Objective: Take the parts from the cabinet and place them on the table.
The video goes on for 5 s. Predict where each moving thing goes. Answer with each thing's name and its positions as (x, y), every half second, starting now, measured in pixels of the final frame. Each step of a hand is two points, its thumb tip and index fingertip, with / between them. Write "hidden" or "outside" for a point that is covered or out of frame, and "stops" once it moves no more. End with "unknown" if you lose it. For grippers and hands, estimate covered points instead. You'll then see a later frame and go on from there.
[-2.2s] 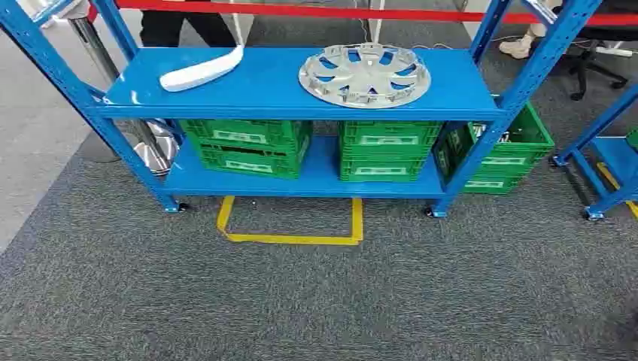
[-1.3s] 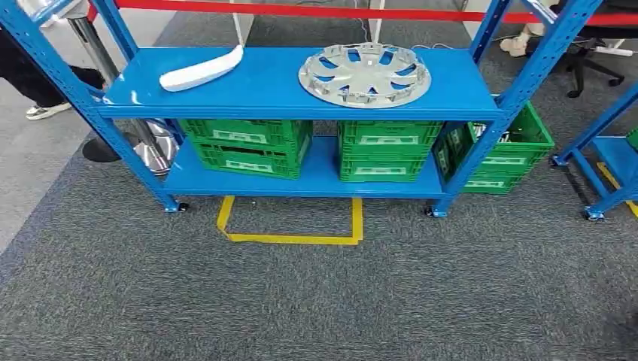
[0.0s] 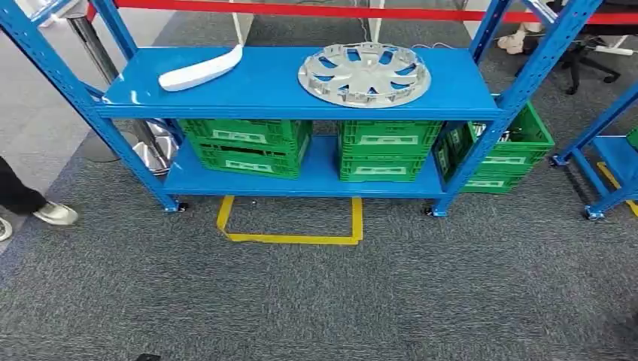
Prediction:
right robot hand: outside outside outside (554, 270)/(588, 249) (532, 216)/(570, 182) (450, 148)/(477, 100) (369, 123)/(376, 66) (369, 119)/(374, 110) (370, 121)/(374, 113) (372, 125)/(352, 87) (367, 128)/(354, 84)
person's hand with wristwatch (right in image): outside outside outside (105, 145)/(108, 157) (159, 143)/(159, 154) (167, 145)/(165, 158) (173, 145)/(170, 156) stops
person's other hand (left in image): outside outside outside outside (9, 207)/(2, 213) (14, 201)/(8, 207) (18, 199)/(12, 205) stops

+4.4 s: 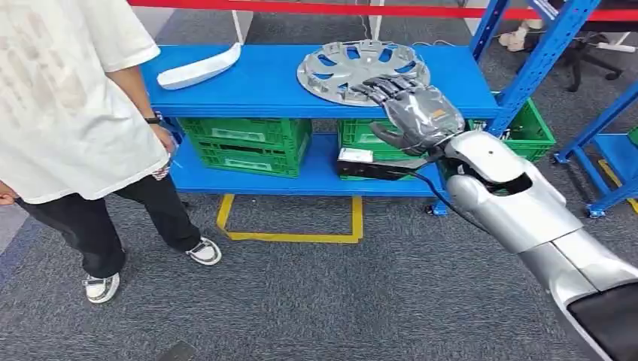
right robot hand: (373, 125)/(352, 88) (368, 128)/(354, 85) (364, 131)/(356, 82) (365, 124)/(360, 78) (367, 118)/(364, 74) (368, 112)/(368, 71) (370, 113)/(370, 74) (370, 116)/(369, 78) (372, 118)/(370, 79) stops

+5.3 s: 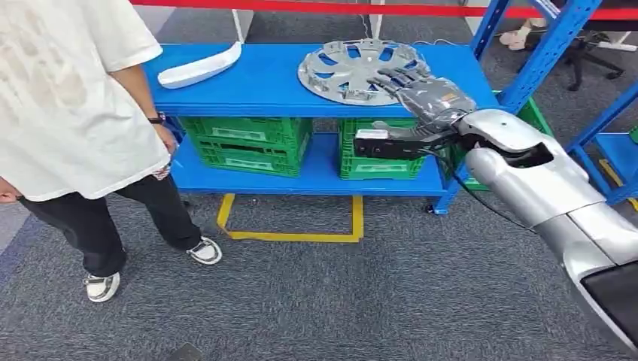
silver wheel cover: (364, 73) (354, 70) (342, 69) (344, 68) (343, 67) (344, 67) (338, 67) (349, 67) (333, 66) (346, 66) (330, 65)
right robot hand: (374, 124)/(367, 80) (388, 141)/(375, 96) (385, 144)/(374, 101) (384, 147)/(376, 105) (395, 145)/(378, 104) (393, 143)/(388, 128) (389, 145)/(396, 143) (380, 148)/(387, 147) (389, 140)/(379, 114) (376, 140)/(376, 96) (377, 131)/(386, 96)
person's hand with wristwatch (right in image): (176, 144)/(172, 155) (165, 144)/(161, 154) (156, 145)/(153, 156) (157, 143)/(154, 153) (155, 141)/(152, 151) (157, 142)/(154, 153) (153, 143)/(150, 155) (161, 141)/(158, 155) (148, 143)/(145, 154) (157, 138)/(155, 150) (126, 160)/(120, 174)
person's other hand (left in image): (21, 194)/(15, 200) (12, 195)/(7, 201) (4, 198)/(1, 203) (4, 194)/(1, 198) outside (4, 191)/(1, 195) outside (10, 188)/(4, 193) outside (4, 186)/(1, 190) outside

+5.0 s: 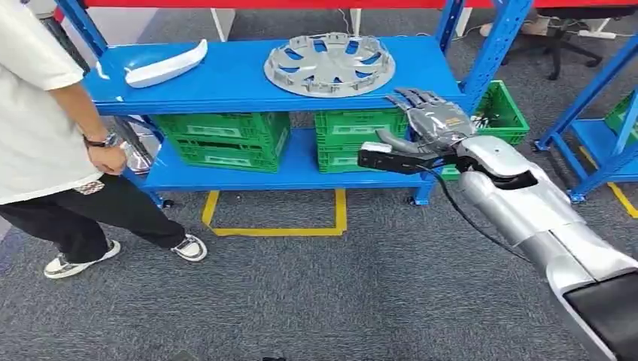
silver wheel cover: (330, 65) (334, 64) (329, 68) (337, 71) (324, 77) (319, 87) (318, 98) (316, 108) (315, 118) (328, 125) (325, 129)
right robot hand: (377, 131)/(386, 96) (376, 131)/(384, 97) (378, 130)/(384, 96) (376, 132)/(382, 98) (379, 135)/(385, 102) (378, 140)/(383, 107) (375, 145)/(379, 113) (358, 155)/(359, 121) (330, 166)/(327, 132) (320, 169)/(315, 134) (316, 168)/(311, 132)
person's hand with wristwatch (right in image): (126, 160)/(120, 174) outside outside (98, 177)/(92, 188) (67, 173)/(63, 182) outside outside outside outside outside outside

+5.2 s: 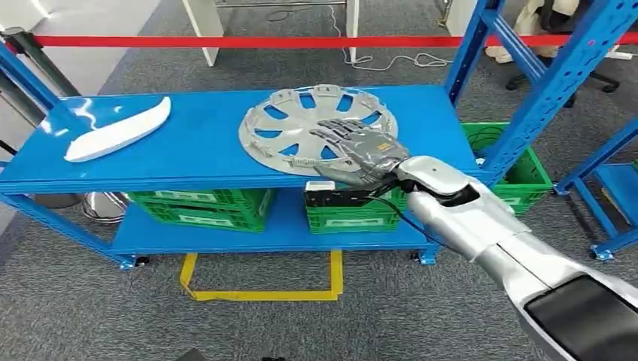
silver wheel cover: (318, 131) (321, 138) (324, 145) (327, 151) (329, 156) (328, 159) stops
right robot hand: (316, 167)/(310, 131) (316, 168)/(311, 132) (317, 169)/(313, 134) (317, 173)/(312, 138) (318, 178)/(311, 141) (314, 185)/(304, 149) (307, 195)/(292, 160) (304, 199)/(289, 167) (302, 200)/(288, 172) (302, 206)/(289, 181) (304, 215)/(292, 191)

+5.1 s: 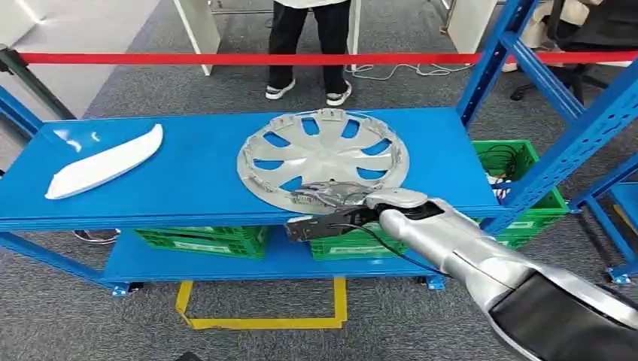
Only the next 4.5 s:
silver wheel cover: (323, 162) (337, 163) (324, 157) (343, 166) (363, 175) (364, 175) (356, 175) (372, 173) (372, 173) (378, 173)
right robot hand: (304, 216)/(292, 193) (311, 216)/(299, 190) (319, 212)/(306, 189) (321, 212)/(307, 193) (324, 212)/(307, 197) (325, 213)/(308, 197) (326, 213)/(309, 200) (328, 210)/(313, 190) (332, 209)/(318, 190) (337, 208)/(323, 190)

